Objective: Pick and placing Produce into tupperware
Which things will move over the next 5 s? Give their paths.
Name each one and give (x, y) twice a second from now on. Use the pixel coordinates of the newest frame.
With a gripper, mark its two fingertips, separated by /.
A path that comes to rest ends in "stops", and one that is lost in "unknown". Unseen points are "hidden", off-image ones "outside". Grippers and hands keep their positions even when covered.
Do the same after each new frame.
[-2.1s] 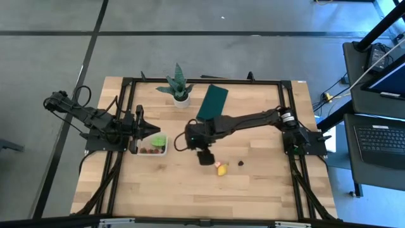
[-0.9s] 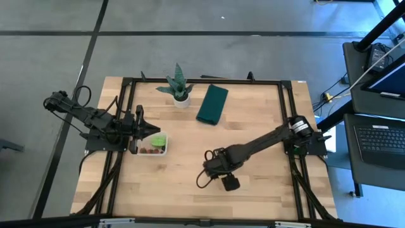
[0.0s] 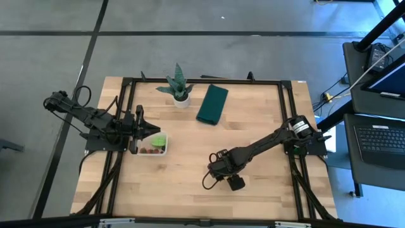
yellow lemon: hidden hidden hidden hidden (206, 172) (184, 156) (162, 150) (150, 147) stops
robot's right gripper: (229, 180)/(224, 169) (227, 179)/(223, 171) (224, 180)/(221, 172) (220, 181)/(216, 173) (212, 180)/(210, 172) (187, 162)/(186, 155) (170, 142)/(170, 135) (164, 143)/(164, 139) (184, 157)/(184, 153) (191, 162)/(190, 151) (221, 173)/(215, 161)

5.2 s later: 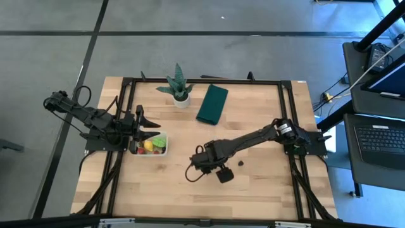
small pink fruit: hidden hidden hidden hidden hidden hidden hidden (159, 143) (157, 149) stops
robot's right gripper: (221, 172)/(215, 159) (223, 173)/(218, 161) (222, 173)/(217, 161) (222, 173)/(217, 161) (219, 167)/(217, 162) (217, 165)/(215, 162) (174, 150)/(174, 146) (155, 147)/(155, 142) (158, 146)/(158, 142) (160, 144)/(160, 139) (159, 147)/(160, 138)

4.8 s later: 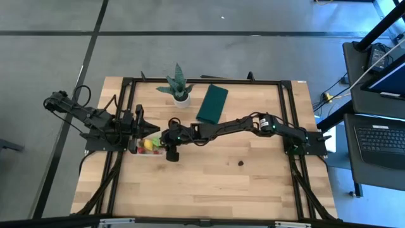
dark blackberry: (240, 163) (240, 163) hidden hidden hidden hidden hidden hidden hidden (179, 141) hidden
robot's right gripper: (159, 147)/(160, 139) (174, 146)/(171, 136) (222, 158)/(217, 148) (246, 171)/(243, 161) (243, 167)/(241, 157) (241, 168)/(239, 159) (242, 167)/(240, 160) (242, 165)/(241, 161) (216, 160)/(215, 155) (179, 144)/(179, 139) (155, 150)/(155, 145)

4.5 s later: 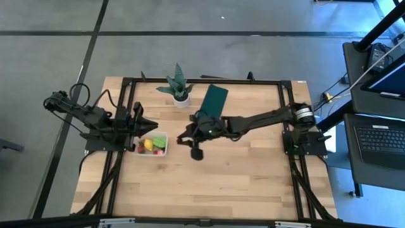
dark blackberry: (179, 141) hidden hidden (157, 149) stops
robot's left gripper: (159, 125)/(158, 126) (158, 124)/(158, 125) (158, 125)/(158, 125) (158, 124)/(158, 126) (153, 119)/(153, 123) (146, 112)/(145, 116) (148, 109)/(148, 114) (153, 107)/(154, 110) (150, 96)/(152, 98) (153, 99)/(154, 100) (154, 100)/(155, 100)
robot's right gripper: (179, 144)/(179, 139) (155, 150)/(155, 145) (158, 149)/(158, 144) (156, 150)/(156, 141) (181, 137)/(180, 127) (214, 129)/(216, 117) (239, 127)/(241, 117) (253, 119)/(256, 111) (257, 110)/(262, 103) (260, 106)/(265, 100) (256, 108)/(260, 102)

